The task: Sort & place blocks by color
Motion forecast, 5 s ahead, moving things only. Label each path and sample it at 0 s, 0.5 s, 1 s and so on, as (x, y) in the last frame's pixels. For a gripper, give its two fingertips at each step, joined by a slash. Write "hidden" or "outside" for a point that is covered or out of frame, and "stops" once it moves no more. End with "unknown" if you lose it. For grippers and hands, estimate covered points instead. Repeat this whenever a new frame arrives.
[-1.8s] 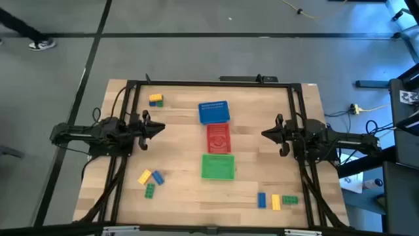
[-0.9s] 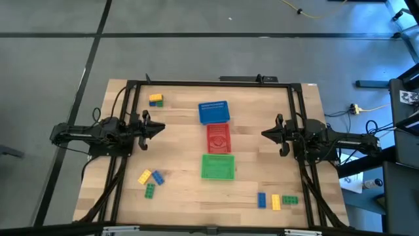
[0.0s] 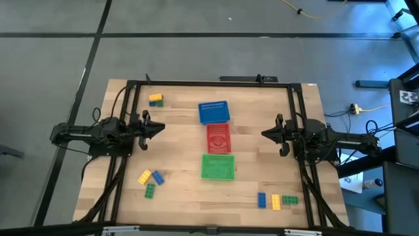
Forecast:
robot's left gripper: (165, 126)/(165, 127) (165, 126)/(165, 127) (165, 126)/(165, 127) (165, 126)/(165, 127) (165, 124)/(165, 125) (165, 124)/(165, 125) (155, 103)/(156, 105) (163, 102)/(164, 108) (164, 100)/(167, 109) (163, 93)/(170, 97) (151, 93)/(157, 98)

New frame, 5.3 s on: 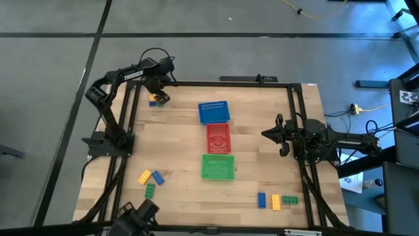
yellow toy brick: (156, 98) (156, 98) (156, 98) (156, 98) (156, 97) (156, 96) (156, 94) hidden (178, 72) (188, 100) (191, 119)
robot's left gripper: (154, 94)/(159, 100) (156, 93)/(159, 100) (155, 93)/(157, 100) (155, 95)/(157, 102) (155, 95)/(157, 102) (155, 97)/(157, 101) (155, 96)/(157, 100) (166, 71)/(168, 74) (175, 63)/(177, 67) (190, 105)/(190, 109) (191, 117)/(191, 122)

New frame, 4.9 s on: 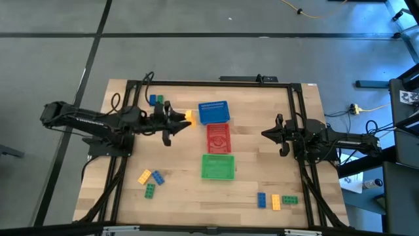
yellow toy brick: (191, 119) (191, 123) (191, 125) (191, 127) (191, 127) (191, 127) (191, 127) (194, 128) (208, 142) (216, 164) (213, 169)
robot's left gripper: (191, 117)/(191, 122) (191, 122)/(191, 127) (191, 125)/(191, 130) (192, 125)/(191, 130) (192, 125)/(191, 130) (192, 124)/(191, 130) (192, 124)/(191, 130) (192, 124)/(191, 130) (209, 141)/(209, 147) (216, 164)/(216, 169) (214, 164)/(213, 169)
robot's right gripper: (262, 134)/(261, 133) (262, 134)/(261, 133) (262, 133)/(262, 132) (267, 126)/(267, 125) (268, 125)/(268, 125) (271, 119)/(271, 119) (251, 123)/(251, 123) stops

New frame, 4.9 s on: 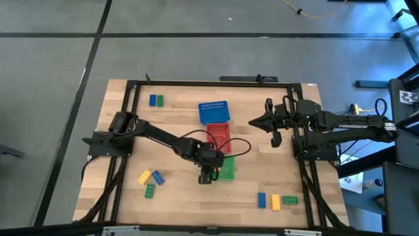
robot's left gripper: (214, 165)/(214, 170) (214, 165)/(213, 170) (214, 164)/(213, 171) (214, 163)/(213, 171) (218, 153)/(216, 161) (205, 110)/(205, 120) (190, 115)/(189, 124) (190, 114)/(190, 123) (190, 115)/(190, 123) (190, 116)/(190, 119) (188, 114)/(188, 114)
robot's right gripper: (249, 123)/(249, 123) (249, 123)/(249, 123) (249, 123)/(249, 123) (249, 123)/(249, 123) (249, 124)/(249, 123) (249, 123)/(249, 123) (249, 123)/(249, 123) (249, 123)/(249, 123) (245, 126)/(245, 123) (249, 140)/(247, 137) (252, 150)/(253, 145)

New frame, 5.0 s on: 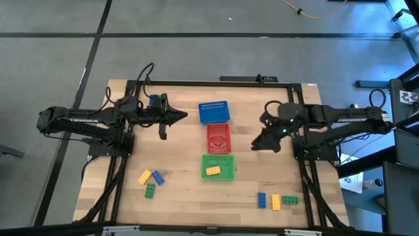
yellow toy brick: (276, 202) (276, 202) (276, 202) (276, 202) hidden hidden hidden hidden (252, 160) (235, 134) (224, 117)
robot's right gripper: (252, 150)/(253, 145) (268, 180)/(274, 175) (276, 198)/(286, 195) (273, 200)/(284, 197) (271, 200)/(281, 197) (270, 200)/(280, 198) (270, 201)/(279, 199) (272, 200)/(278, 199) (261, 173)/(265, 169) (225, 136)/(225, 130) (223, 116)/(222, 110)

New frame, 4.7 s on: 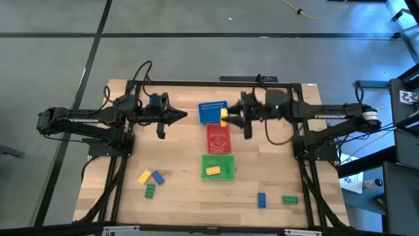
yellow toy brick: (224, 117) (224, 117) (224, 116) (219, 125) (213, 153) (214, 162) (216, 163) (219, 164) stops
robot's right gripper: (222, 119)/(222, 113) (223, 116)/(222, 110) (223, 116)/(222, 110) (216, 126)/(215, 120) (211, 161)/(210, 156) (211, 167)/(210, 161) (212, 170)/(211, 165) (217, 168)/(217, 163) (220, 166)/(220, 161) stops

